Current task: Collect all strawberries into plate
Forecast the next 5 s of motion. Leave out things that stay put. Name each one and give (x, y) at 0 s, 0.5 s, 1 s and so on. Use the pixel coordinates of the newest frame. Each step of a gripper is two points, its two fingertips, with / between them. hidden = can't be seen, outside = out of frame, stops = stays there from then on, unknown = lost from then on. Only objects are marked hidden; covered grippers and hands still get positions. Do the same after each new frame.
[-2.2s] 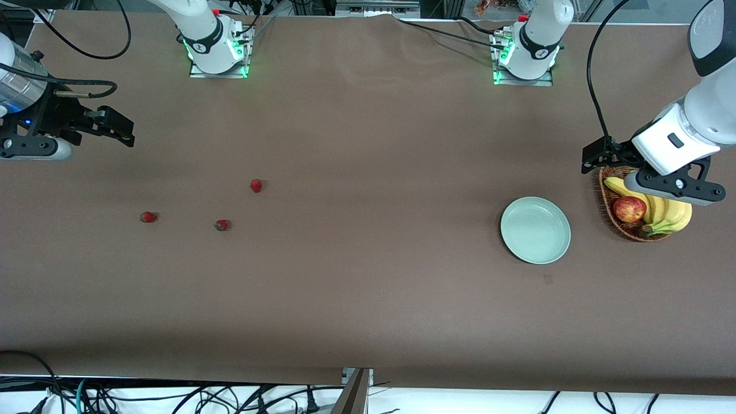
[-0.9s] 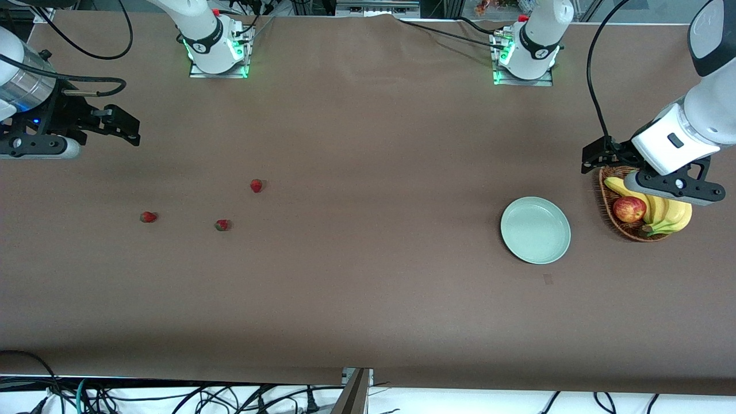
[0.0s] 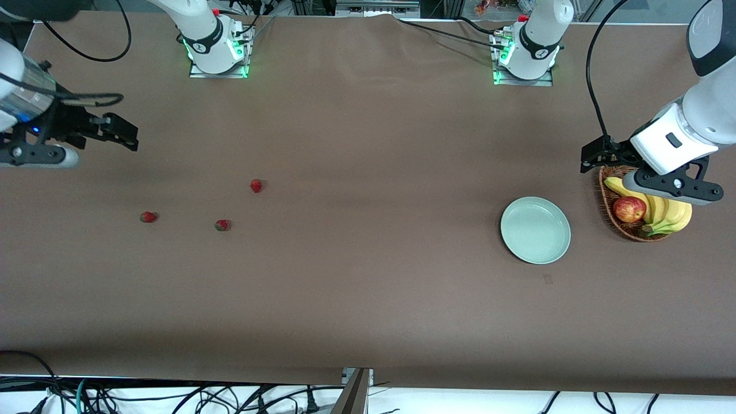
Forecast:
red strawberry: (148, 216) (148, 216) (148, 216) (148, 216) (148, 216) (148, 216) (167, 224) (201, 235) (301, 218) (402, 202) hidden
robot's right gripper: (86, 146)/(134, 148) (134, 201)/(175, 203) (115, 235)/(151, 227) (116, 225)/(146, 219) (128, 218)/(151, 214) (137, 217)/(154, 214) (142, 222)/(154, 220) (195, 236)/(209, 234) (321, 227)/(334, 227) (408, 205)/(420, 206) (429, 198)/(440, 199)

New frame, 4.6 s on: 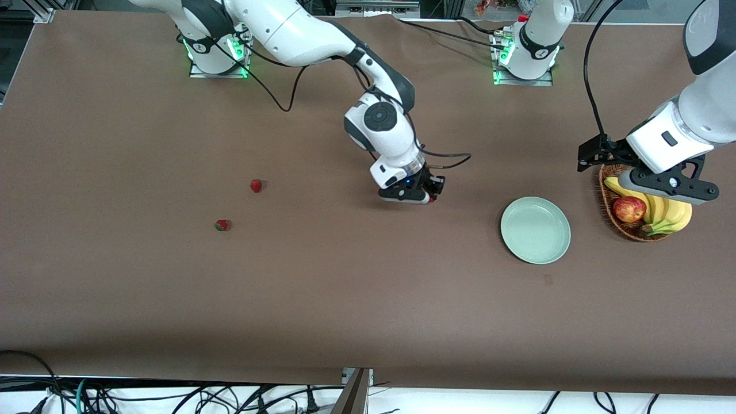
red strawberry: (431, 197) hidden hidden (404, 189) (404, 189) (404, 189) hidden hidden hidden hidden hidden
robot's left gripper: (580, 168)/(625, 178) (575, 159)/(618, 169) (564, 149)/(604, 159) (573, 164)/(613, 172) (507, 212)/(543, 215) (411, 202)/(442, 196) (386, 186)/(414, 182) (394, 190)/(421, 187) (401, 191)/(411, 190) (444, 208)/(455, 207) (515, 228)/(525, 233)
robot's right gripper: (422, 197)/(434, 198) (427, 200)/(440, 201) (418, 208)/(441, 210) (353, 239)/(380, 242) (271, 248)/(299, 247) (198, 235)/(226, 233) (204, 226)/(229, 226) (208, 226)/(227, 225) (214, 226)/(224, 226) (213, 226)/(223, 226) (226, 233)/(236, 233)

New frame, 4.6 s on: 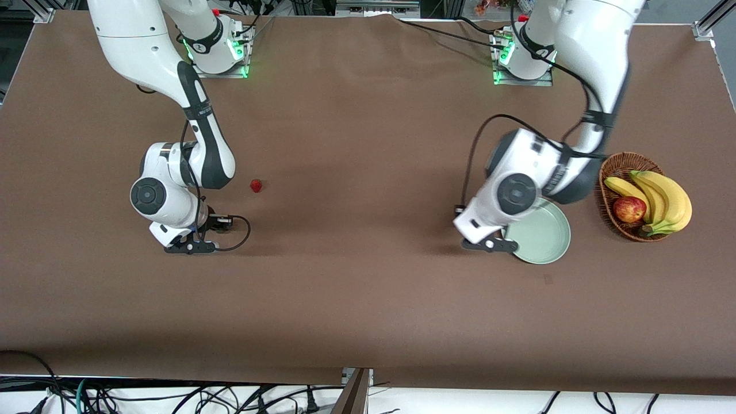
red strawberry: (222, 225) hidden hidden hidden (423, 219) (423, 219) (423, 219) hidden hidden hidden hidden
robot's left gripper: (467, 215)/(479, 216) (524, 232)/(534, 238) (519, 231)/(536, 242) (523, 222)/(552, 238) (514, 215)/(544, 225) (484, 217)/(514, 220) (421, 216)/(450, 212) (417, 221)/(440, 216) (421, 219)/(433, 217) (436, 220)/(448, 218) (490, 231)/(503, 235)
robot's right gripper: (214, 228)/(224, 228) (241, 234)/(251, 234) (343, 232)/(352, 234) (410, 216)/(419, 218) (411, 218)/(431, 223) (375, 227)/(401, 234) (249, 233)/(278, 235) (223, 193)/(249, 196) (245, 185)/(269, 188) stops

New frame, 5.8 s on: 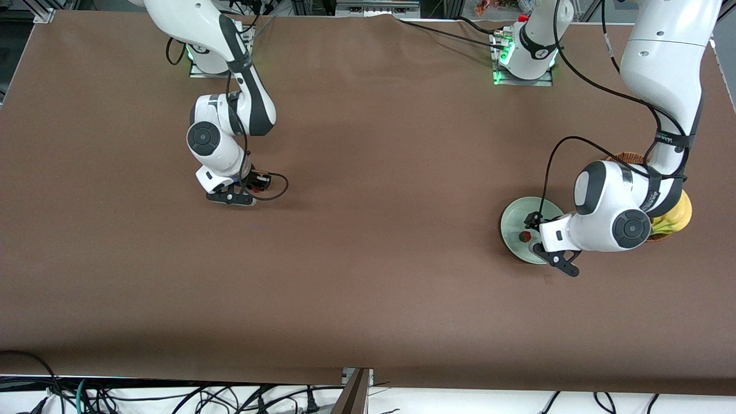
red strawberry: (256, 185) (309, 196) (362, 207) (414, 219) (445, 232) (459, 242) hidden hidden hidden hidden hidden
robot's left gripper: (528, 225)/(548, 238) (519, 217)/(547, 232) (515, 212)/(546, 222) (510, 211)/(540, 220) (501, 211)/(532, 217) (461, 223)/(492, 227) (447, 245)/(476, 250) (442, 240)/(465, 243) (455, 241)/(465, 242) (509, 224)/(520, 227) (543, 220)/(556, 227)
robot's right gripper: (249, 187)/(261, 189) (263, 210)/(273, 211) (357, 230)/(367, 231) (411, 220)/(421, 223) (406, 222)/(431, 228) (352, 237)/(383, 242) (256, 233)/(290, 234) (187, 186)/(228, 186) (147, 170)/(188, 170) (107, 144)/(149, 144) (96, 142)/(140, 143)

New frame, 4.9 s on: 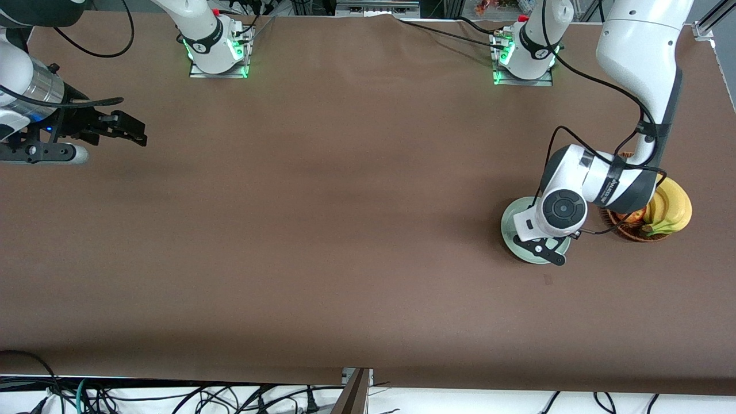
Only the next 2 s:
robot's left gripper: (545, 222)/(555, 227) (533, 216)/(562, 230) (535, 207)/(573, 220) (575, 189)/(621, 199) (613, 172)/(660, 176)
robot's right gripper: (100, 142)/(143, 143) (80, 144)/(127, 145) (86, 155)/(132, 155) (86, 157)/(132, 158) (84, 161)/(130, 162)

